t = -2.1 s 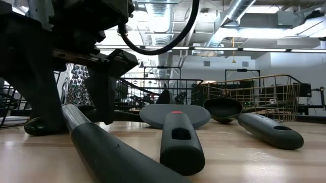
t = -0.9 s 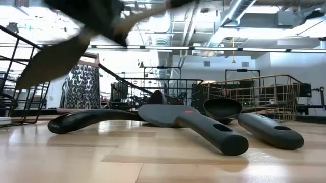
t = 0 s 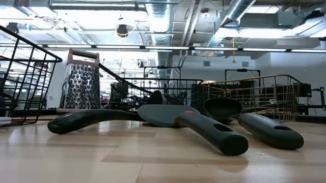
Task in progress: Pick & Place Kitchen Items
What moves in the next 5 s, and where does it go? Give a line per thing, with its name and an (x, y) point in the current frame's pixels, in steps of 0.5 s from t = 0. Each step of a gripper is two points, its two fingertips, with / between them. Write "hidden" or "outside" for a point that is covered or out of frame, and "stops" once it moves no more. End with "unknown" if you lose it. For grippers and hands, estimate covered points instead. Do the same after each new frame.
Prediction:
black turner with steel shaft: hidden hidden (113, 2) (120, 9) (128, 15) (147, 30) (165, 56) (173, 70) (170, 77) (167, 80) (164, 81)
robot's left gripper: outside outside outside outside outside outside (144, 18)/(148, 13) outside stops
robot's right gripper: outside outside outside outside outside outside (161, 16)/(162, 17) (158, 47)/(159, 47) (156, 54)/(157, 54) (153, 58)/(155, 58) (149, 57)/(157, 58)

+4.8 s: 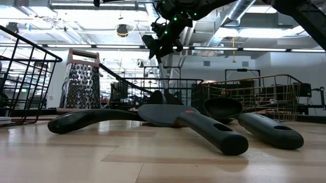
black turner with steel shaft: (165, 81) (162, 82) (152, 88) (146, 91) stops
black ladle with curved handle: (115, 114) (115, 114) (115, 114) (115, 114) (115, 114) (115, 114) (115, 114) (114, 114) (111, 113) (115, 89) (122, 54)
grey spatula with red dot: (192, 125) (192, 125) (192, 125) (192, 125) (192, 125) (192, 125) (192, 125) (192, 125) (195, 124) (195, 123) (183, 124)
robot's left gripper: outside outside outside (125, 3)/outside (140, 21)/(142, 13) (149, 55)/(155, 44) (135, 89)/(147, 81) (125, 116)/(136, 115) (121, 123)/(127, 122) (131, 104)/(131, 104) (147, 23)/(147, 22)
robot's right gripper: (150, 57)/(156, 58) (145, 56)/(156, 58) (141, 49)/(152, 53) (147, 26)/(157, 34) (191, 12)/(201, 22) outside/(221, 10) outside outside outside outside outside

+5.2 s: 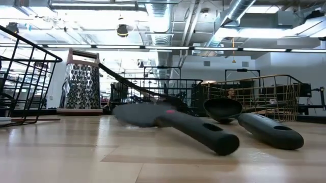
black ladle with curved handle: hidden hidden hidden hidden hidden hidden (214, 22) (238, 50) (258, 70) (260, 76) (265, 86)
robot's right gripper: outside outside outside outside outside outside (228, 21)/(231, 22) (261, 58)/(263, 57) (287, 74)/(289, 72) (291, 77)/(293, 75) (291, 77)/(294, 75)

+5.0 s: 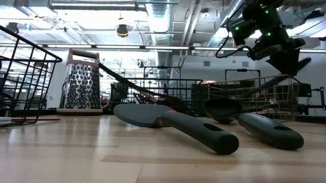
black ladle with curved handle: (265, 85) (267, 88) (261, 92) stops
serving spoon with thick grey handle: (253, 123) (253, 123) (253, 123) (253, 123) (254, 122) (258, 120) (249, 71) hidden hidden hidden hidden
robot's right gripper: (291, 77)/(294, 75) (283, 76)/(287, 74) (257, 45)/(269, 49) (260, 66)/(278, 72) (230, 127)/(257, 132) (243, 132)/(252, 133) (229, 92)/(237, 95) outside/(204, 3) outside outside outside

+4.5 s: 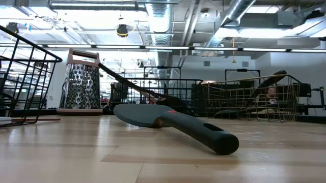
serving spoon with thick grey handle: hidden hidden (182, 3) (193, 10) (222, 38) (254, 49) (275, 54) (278, 59) (280, 65) (280, 71) (279, 76)
robot's left gripper: outside outside outside outside (79, 8)/(79, 8) (81, 17)/(81, 17) (83, 29)/(83, 29) (83, 36)/(83, 36) (84, 39)/(84, 39) stops
robot's right gripper: outside outside outside (189, 8)/(191, 14) (209, 40)/(212, 44) (248, 54)/(252, 56) (269, 60)/(274, 61) (273, 66)/(278, 67) (275, 72)/(279, 73) (275, 77)/(281, 77) (269, 72)/(278, 73)

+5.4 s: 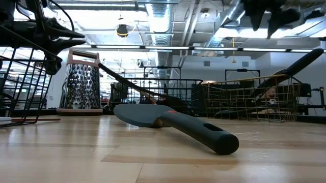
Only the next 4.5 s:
grey spatula with red dot: (176, 124) (176, 124) (176, 124) (176, 124) (177, 123) (195, 112) hidden hidden hidden (173, 33)
robot's left gripper: (85, 40)/(84, 38) (85, 42)/(84, 35) (85, 43)/(84, 34) (84, 43)/(82, 31) (83, 45)/(81, 33) (83, 45)/(81, 33) (84, 46)/(81, 34) (84, 47)/(83, 35) stops
robot's right gripper: (255, 35)/(267, 40) (264, 11)/(280, 23) (236, 24)/(261, 48) (194, 102)/(222, 115) (163, 130)/(189, 131) (189, 123)/(199, 124) outside/(183, 5) outside outside (161, 10)/(164, 15)

